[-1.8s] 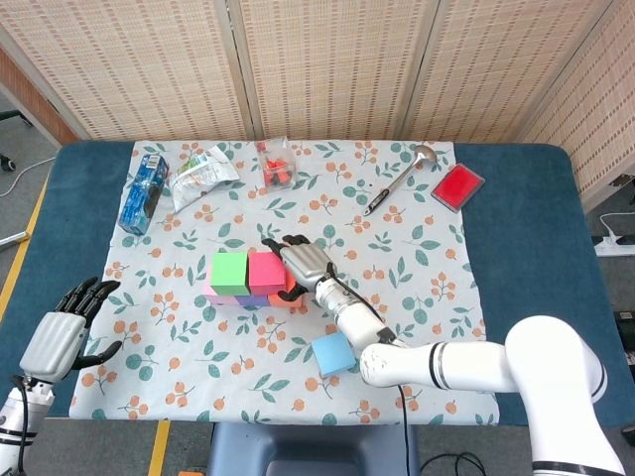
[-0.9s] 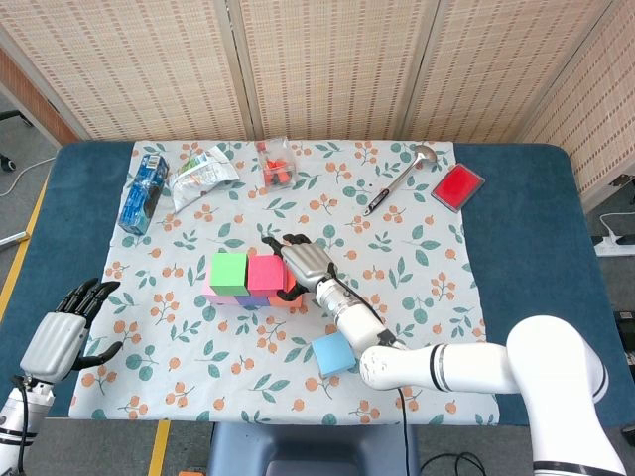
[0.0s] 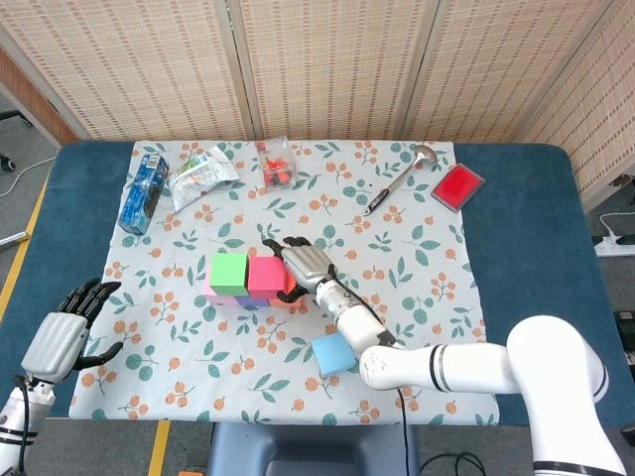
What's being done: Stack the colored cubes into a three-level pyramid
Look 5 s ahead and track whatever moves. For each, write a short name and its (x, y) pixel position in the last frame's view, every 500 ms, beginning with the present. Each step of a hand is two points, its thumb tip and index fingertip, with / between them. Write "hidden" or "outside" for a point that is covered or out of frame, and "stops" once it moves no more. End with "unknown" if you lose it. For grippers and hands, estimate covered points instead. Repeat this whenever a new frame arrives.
left robot hand: (122, 344)/(120, 284) (122, 344)/(120, 284) (122, 345)/(120, 284) (122, 345)/(121, 285) (122, 345)/(121, 285) (123, 345)/(122, 285) (122, 346)/(121, 286) (123, 347)/(122, 287) (123, 347)/(122, 287) (130, 337)/(132, 278) (145, 320)/(156, 264)
right robot hand: (278, 294)/(263, 241) (276, 292)/(262, 239) (277, 290)/(263, 237) (278, 289)/(264, 245) (279, 288)/(267, 251) (276, 289)/(265, 252) (274, 289)/(265, 248) (275, 293)/(265, 239) (276, 294)/(266, 240) (286, 285)/(275, 229) (307, 264)/(299, 207)

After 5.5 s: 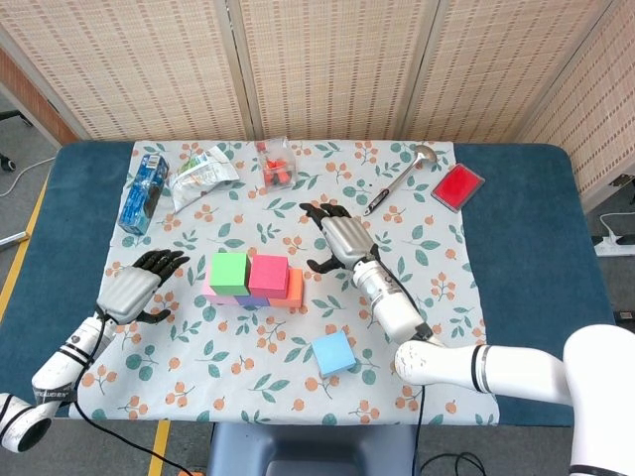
light blue cube: (333, 354) (333, 354) (333, 354) (333, 354) (333, 354) (333, 354) (333, 354) (333, 354) (332, 348) (324, 317) (276, 280)
left robot hand: (170, 311)/(189, 258) (189, 313)/(211, 263) (192, 314)/(215, 264) (193, 317)/(216, 267) (188, 318)/(210, 268) (162, 318)/(176, 262) (137, 325)/(139, 266) (135, 330)/(135, 270) stops
right robot hand: (308, 261)/(300, 205) (319, 259)/(314, 202) (325, 260)/(320, 204) (328, 261)/(323, 205) (331, 264)/(325, 208) (350, 295)/(331, 239) (385, 361)/(349, 310) (363, 371)/(325, 321) (350, 365)/(319, 323) (337, 335)/(315, 294) (287, 297)/(266, 254)

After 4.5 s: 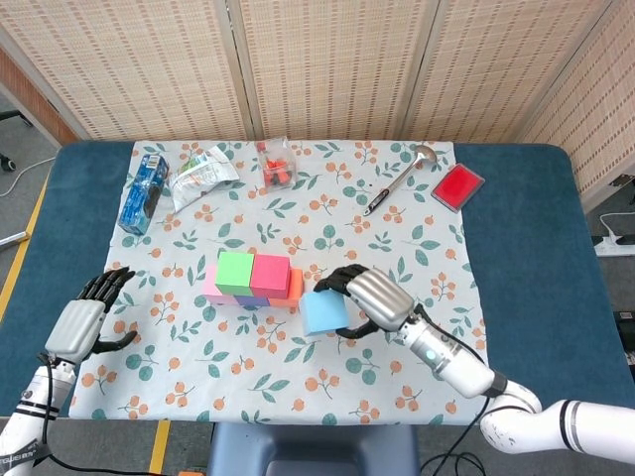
light blue cube: (323, 312) (273, 277) (247, 262) (242, 261) (243, 262) (244, 262) (244, 262) stops
right robot hand: (336, 331)/(315, 290) (284, 294)/(263, 251) (256, 279)/(240, 237) (250, 279)/(236, 235) (250, 280)/(236, 234) (251, 281)/(237, 234) (251, 281)/(238, 233) (252, 280)/(239, 232) (253, 280)/(236, 219) (255, 278)/(237, 218) (255, 275)/(237, 216)

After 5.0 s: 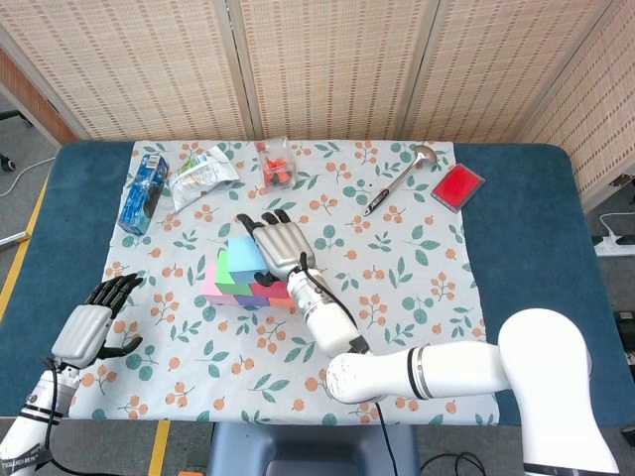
left robot hand: (141, 338)/(143, 279) (141, 338)/(142, 279) (142, 340)/(143, 282) (142, 341)/(144, 282) (142, 341)/(144, 283) (142, 341)/(144, 283) (141, 342)/(143, 283) (141, 341)/(142, 283) (141, 336)/(143, 276) (157, 332)/(165, 275) (177, 329)/(190, 275)
right robot hand: (255, 275)/(237, 216) (252, 275)/(236, 216) (251, 276)/(238, 215) (253, 278)/(240, 217) (253, 277)/(241, 216) (251, 278)/(240, 216) (253, 280)/(239, 219) (253, 284)/(239, 222) (280, 268)/(269, 199) (327, 274)/(315, 210) (325, 287)/(306, 230)

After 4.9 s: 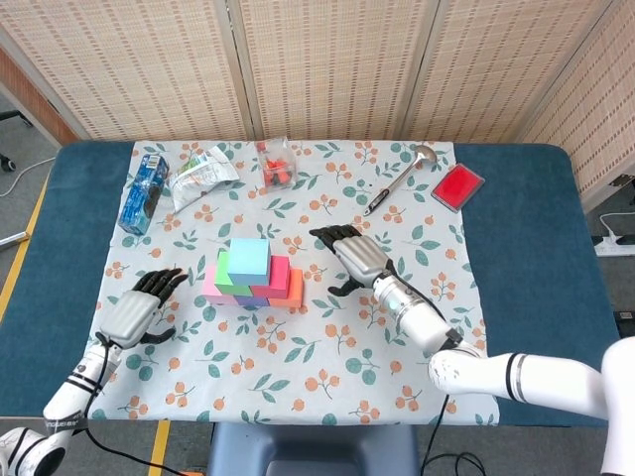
left robot hand: (175, 329)/(188, 275) (188, 328)/(202, 276) (200, 327)/(214, 277) (202, 328)/(216, 277) (202, 329)/(216, 278) (198, 330)/(216, 279) (179, 335)/(195, 283) (184, 334)/(197, 285) (193, 331)/(204, 287) (192, 337)/(204, 288) (159, 323)/(168, 268)
right robot hand: (328, 289)/(310, 231) (310, 282)/(294, 224) (294, 276)/(281, 218) (292, 276)/(279, 217) (290, 277)/(277, 219) (298, 278)/(284, 219) (312, 282)/(297, 226) (308, 287)/(293, 232) (302, 290)/(286, 235) (305, 291)/(289, 236) (329, 279)/(315, 220)

